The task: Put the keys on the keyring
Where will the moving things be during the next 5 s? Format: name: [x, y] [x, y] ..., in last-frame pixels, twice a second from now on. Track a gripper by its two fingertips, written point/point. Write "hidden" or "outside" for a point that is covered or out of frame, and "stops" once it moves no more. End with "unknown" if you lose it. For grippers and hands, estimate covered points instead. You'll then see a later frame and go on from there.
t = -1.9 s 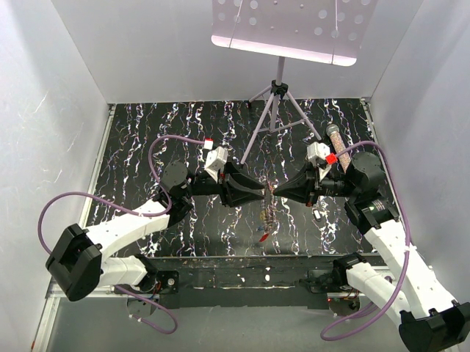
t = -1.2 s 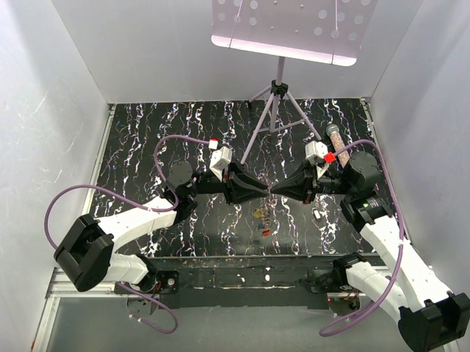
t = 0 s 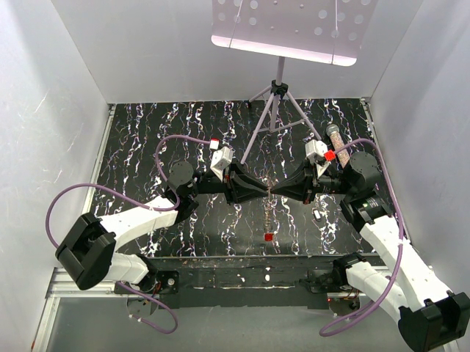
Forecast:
large keyring with red-tagged keys: [269, 208] [267, 207] [259, 213] [245, 214] [246, 214] [246, 212] [246, 209] stops
robot's left gripper: [269, 188]/[269, 193] [270, 190]/[270, 192] [259, 198]/[259, 199] [244, 197]/[244, 199] [245, 197]/[245, 198] [246, 195]/[246, 196] [247, 195]/[247, 196] [247, 194]/[247, 195] [228, 174]/[234, 187] [234, 179]/[237, 189] [238, 183]/[239, 189]
robot's right gripper: [270, 188]/[270, 188] [270, 189]/[270, 189] [271, 198]/[271, 183] [266, 206]/[262, 190] [256, 207]/[251, 193] [252, 201]/[249, 192] [248, 198]/[246, 192] [247, 194]/[247, 194] [244, 189]/[244, 189] stops

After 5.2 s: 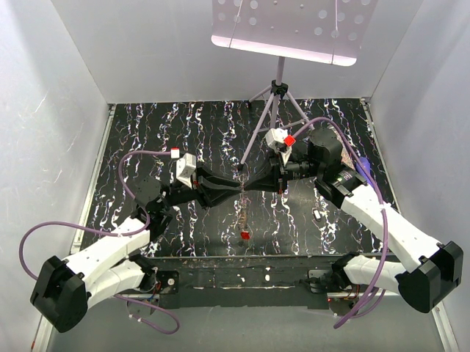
robot's left gripper: [240, 183]/[241, 189] [242, 186]/[242, 189] [243, 188]/[243, 189] [243, 188]/[244, 190] [243, 188]/[244, 190] [241, 191]/[241, 192] [241, 196]/[241, 198] [241, 196]/[241, 198] [241, 187]/[241, 189] [237, 188]/[237, 189] [232, 192]/[233, 193]
robot's right gripper: [243, 186]/[243, 186] [242, 186]/[242, 186] [242, 187]/[242, 187] [242, 187]/[242, 187] [243, 188]/[242, 186] [251, 195]/[248, 179] [257, 200]/[254, 181] [261, 199]/[262, 180] [299, 184]/[306, 174] [315, 207]/[323, 203] [319, 191]/[326, 192]

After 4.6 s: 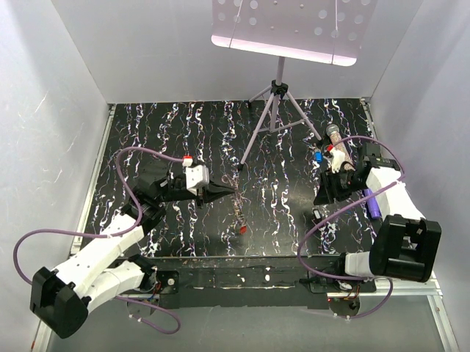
key with black tag: [316, 214] [316, 214] [316, 214] [316, 214] [316, 214] [316, 214] [316, 214] [316, 214] [317, 214] [313, 214] [306, 205]
robot's right gripper: [314, 202]/[322, 200] [319, 193]/[326, 193] [315, 202]/[321, 201] [315, 203]/[321, 203] [314, 203]/[321, 202] [315, 203]/[319, 203] [313, 205]/[317, 204] [313, 206]/[315, 206] [313, 207]/[315, 207] [314, 207]/[314, 207] [310, 199]/[310, 199]

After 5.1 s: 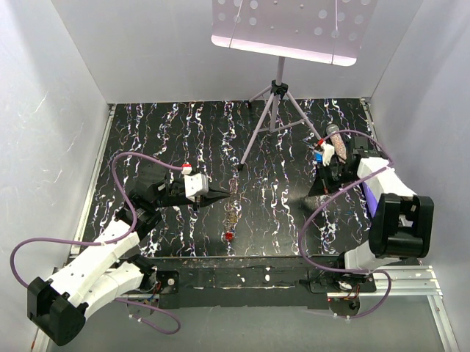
large keyring with red-tagged keys: [232, 208] [231, 208] [235, 205] [239, 200] [242, 194] [246, 191] [244, 193] [240, 194] [234, 192] [222, 205] [219, 205]
key with black tag: [304, 202] [314, 177] [304, 180] [289, 184] [278, 186] [277, 179] [276, 195] [278, 238] stops
robot's left gripper: [230, 193]/[231, 195] [229, 193]/[230, 194] [230, 192]/[231, 193] [235, 186]/[235, 187] [243, 178]/[243, 179] [247, 175]/[247, 176] [245, 178]/[245, 180] [242, 179]/[242, 181] [232, 183]/[232, 184] [221, 192]/[221, 193] [216, 190]/[216, 192]
robot's right gripper: [309, 194]/[309, 194] [314, 172]/[314, 172] [313, 167]/[313, 167] [288, 179]/[288, 179] [279, 179]/[279, 179] [279, 169]/[279, 169] [271, 183]/[271, 183] [273, 188]/[273, 188] [290, 222]/[285, 207] [283, 237]/[279, 225] [279, 240]/[276, 230]

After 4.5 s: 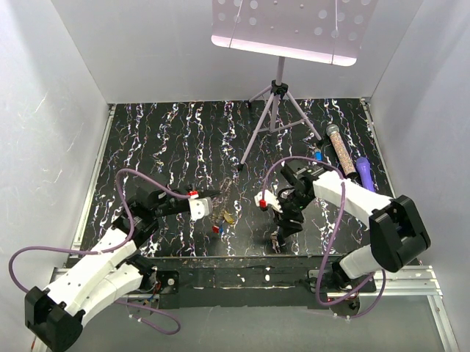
key with black tag: [278, 240] [277, 241] [277, 243] [280, 243] [297, 239] [309, 233] [313, 224] [318, 215] [325, 214] [329, 215] [323, 213]
robot's right gripper: [283, 237]/[279, 225] [279, 241]/[277, 231] [280, 243]/[278, 235] [278, 237]/[278, 237] [290, 234]/[290, 234] [325, 227]/[325, 227] [325, 211]/[325, 211] [321, 208]/[321, 208] [326, 208]/[326, 208] [336, 216]/[336, 216] [320, 209]/[320, 209]

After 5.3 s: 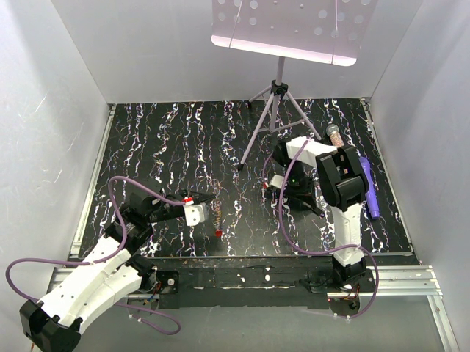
robot's right gripper: [314, 207]/[314, 207] [312, 207]/[312, 207] [309, 205]/[310, 203] [299, 194]/[301, 188] [301, 204]/[307, 200] [313, 196]/[318, 191] [309, 203]/[312, 198] [308, 204]/[310, 201] [309, 204]/[309, 203] [309, 206]/[309, 206] [312, 204]/[312, 204]

